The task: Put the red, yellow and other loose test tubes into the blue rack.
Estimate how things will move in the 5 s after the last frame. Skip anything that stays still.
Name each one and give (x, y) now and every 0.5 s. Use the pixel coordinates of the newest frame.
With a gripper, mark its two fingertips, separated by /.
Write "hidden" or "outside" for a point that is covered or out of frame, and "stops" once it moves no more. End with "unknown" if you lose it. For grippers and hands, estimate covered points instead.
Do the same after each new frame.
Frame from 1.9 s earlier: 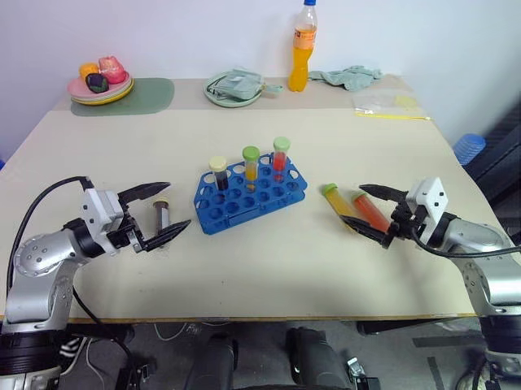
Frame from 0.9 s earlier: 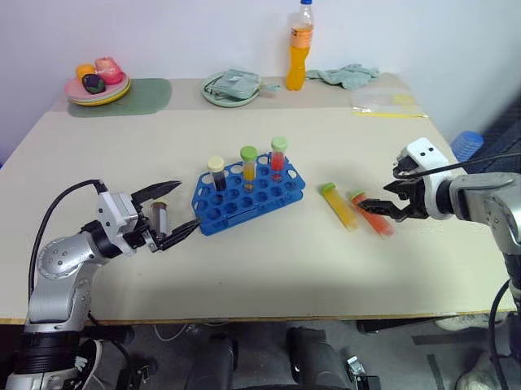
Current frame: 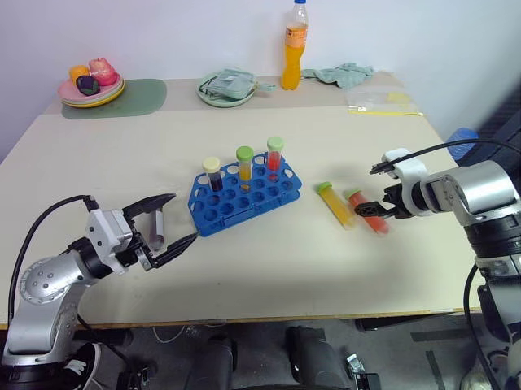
red test tube with light green cap: (368, 212) (367, 207) (343, 160) (305, 146) (284, 161) (281, 166) (281, 175) stops
left gripper: (177, 195)/(199, 233) (172, 196)/(197, 233) (164, 191)/(192, 226) (160, 184)/(187, 219) (158, 182)/(185, 218) (156, 184)/(183, 219) (154, 183)/(182, 218) (160, 182)/(188, 218) (171, 184)/(197, 221) (170, 193)/(198, 228) (168, 197)/(197, 232)
right gripper: (381, 201)/(354, 210) (371, 201)/(357, 209) (351, 156)/(331, 161) (315, 141)/(293, 145) (292, 155)/(274, 160) (289, 161)/(272, 166) (297, 154)/(272, 165) (334, 175)/(306, 191) (341, 184)/(315, 202) (342, 193)/(318, 209) (340, 197)/(325, 207)

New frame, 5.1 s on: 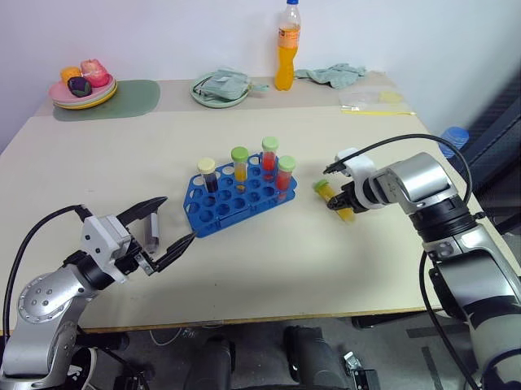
yellow test tube with green cap: (335, 202) (338, 131) (268, 161) (246, 174) (244, 175) (246, 177) (249, 182) (252, 187) stops
dark test tube with cream cap: (151, 228) (149, 230) (149, 230) (150, 229) (150, 229) (150, 229) (149, 228) (149, 228) (149, 227) (148, 227) (145, 213)
left gripper: (168, 197)/(197, 232) (162, 187)/(192, 224) (157, 184)/(186, 219) (150, 186)/(180, 221) (148, 186)/(177, 221) (144, 189)/(167, 216) (138, 194)/(152, 209) (131, 200)/(137, 201) (146, 213)/(151, 218) (155, 210)/(164, 219) (148, 202)/(156, 207)
right gripper: (339, 197)/(327, 206) (346, 132)/(324, 136) (277, 158)/(257, 166) (254, 171)/(236, 179) (253, 170)/(236, 179) (260, 173)/(247, 191) (273, 176)/(264, 209) (285, 180)/(281, 227) (278, 184)/(278, 234) stops

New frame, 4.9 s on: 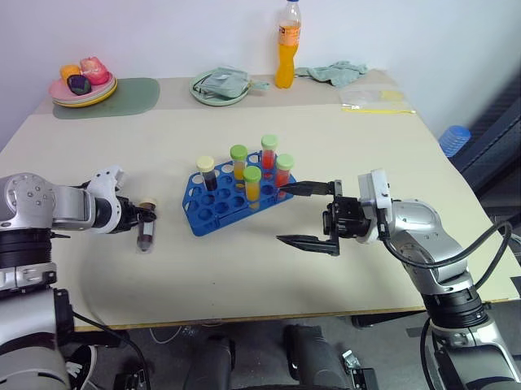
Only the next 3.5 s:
dark test tube with cream cap: (146, 225) (142, 166) (182, 170) (217, 184) (224, 192) (225, 195) stops
left gripper: (152, 212)/(157, 217) (132, 163)/(152, 167) (171, 164)/(192, 171) (207, 176)/(225, 185) (212, 186)/(234, 191) (214, 190)/(236, 195) (203, 184)/(230, 196) (179, 176)/(209, 199)
right gripper: (278, 188)/(276, 237) (280, 187)/(277, 234) (290, 186)/(284, 231) (305, 194)/(300, 238) (310, 193)/(304, 237) (310, 193)/(304, 236) (308, 193)/(302, 237) (305, 191)/(299, 236)

